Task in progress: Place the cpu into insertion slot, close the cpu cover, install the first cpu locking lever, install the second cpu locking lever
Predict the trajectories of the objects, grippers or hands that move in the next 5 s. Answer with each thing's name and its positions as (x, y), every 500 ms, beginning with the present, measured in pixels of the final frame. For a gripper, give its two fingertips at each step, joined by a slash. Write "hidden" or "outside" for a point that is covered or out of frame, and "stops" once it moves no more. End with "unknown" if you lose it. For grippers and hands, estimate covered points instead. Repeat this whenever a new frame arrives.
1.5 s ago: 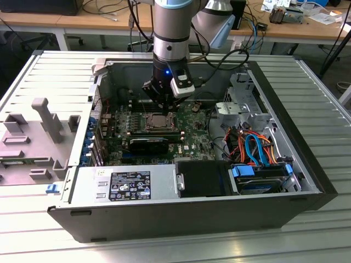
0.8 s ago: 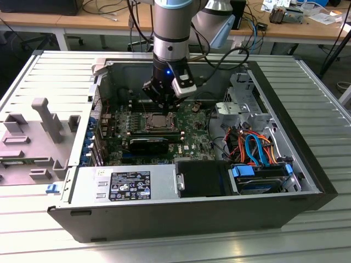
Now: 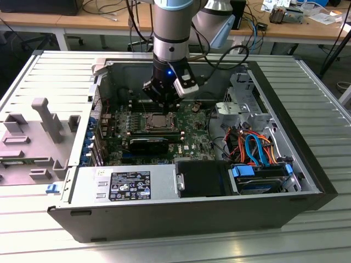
gripper: (166, 113)/(166, 113) (166, 113)/(166, 113) (166, 113)/(166, 113) (166, 112)/(166, 112) (165, 111)/(164, 111) (161, 111)/(160, 111) (155, 110)/(155, 110) (150, 108)/(150, 108) (148, 106)/(148, 106) (147, 103)/(147, 103) (145, 102)/(145, 102)

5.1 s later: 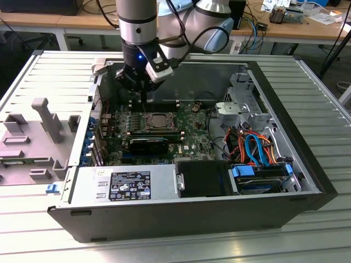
gripper: (145, 102)/(144, 102) (141, 100)/(141, 100) (138, 100)/(138, 100) (135, 98)/(135, 98) (135, 96)/(135, 96) (135, 96)/(135, 96) (136, 97)/(135, 97) (138, 98)/(138, 98) (142, 98)/(142, 98) stops

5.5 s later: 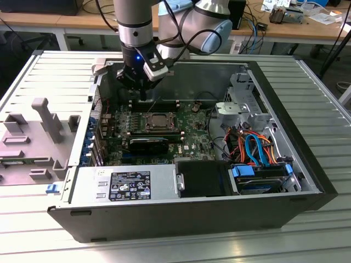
metal cpu locking lever: (152, 106) (152, 106) (152, 106) (152, 106) (152, 106) (152, 106) (153, 107) (156, 108) (156, 110) (157, 113) (157, 116)
gripper: (144, 99)/(144, 99) (146, 100)/(145, 100) (147, 101)/(146, 101) (147, 103)/(147, 103) (147, 105)/(147, 105) (147, 107)/(147, 107) (148, 108)/(147, 108) (148, 110)/(148, 110) (149, 111)/(149, 111) (151, 112)/(151, 112) (152, 113)/(152, 113)

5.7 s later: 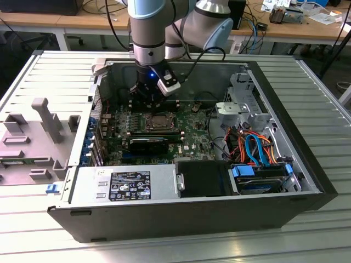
gripper: (155, 113)/(154, 113) (156, 114)/(156, 114) (157, 114)/(157, 114) (158, 113)/(158, 113) (160, 113)/(160, 113) (161, 108)/(160, 108) (161, 108)/(161, 108) (161, 112)/(161, 112) (162, 117)/(161, 117) (162, 118)/(162, 118) (162, 114)/(162, 114)

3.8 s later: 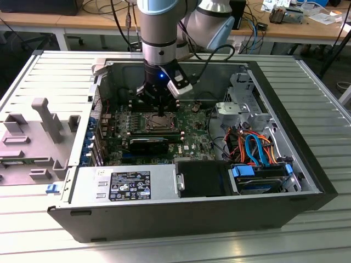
gripper: (161, 115)/(161, 115) (162, 118)/(162, 118) (162, 116)/(162, 116) (162, 113)/(162, 113) (162, 113)/(162, 113) (162, 113)/(162, 113) (162, 113)/(162, 113) (162, 113)/(162, 113) (164, 116)/(164, 116) (166, 118)/(166, 118) (167, 120)/(167, 120)

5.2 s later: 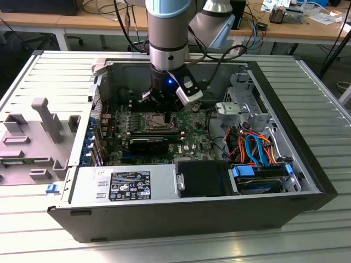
gripper: (168, 121)/(167, 121) (169, 124)/(169, 124) (170, 127)/(170, 127) (170, 129)/(170, 129) (170, 130)/(170, 130) (170, 131)/(169, 131) (172, 131)/(172, 131) (171, 131)/(171, 131) (167, 131)/(167, 131) (166, 131)/(165, 131) (170, 131)/(169, 131)

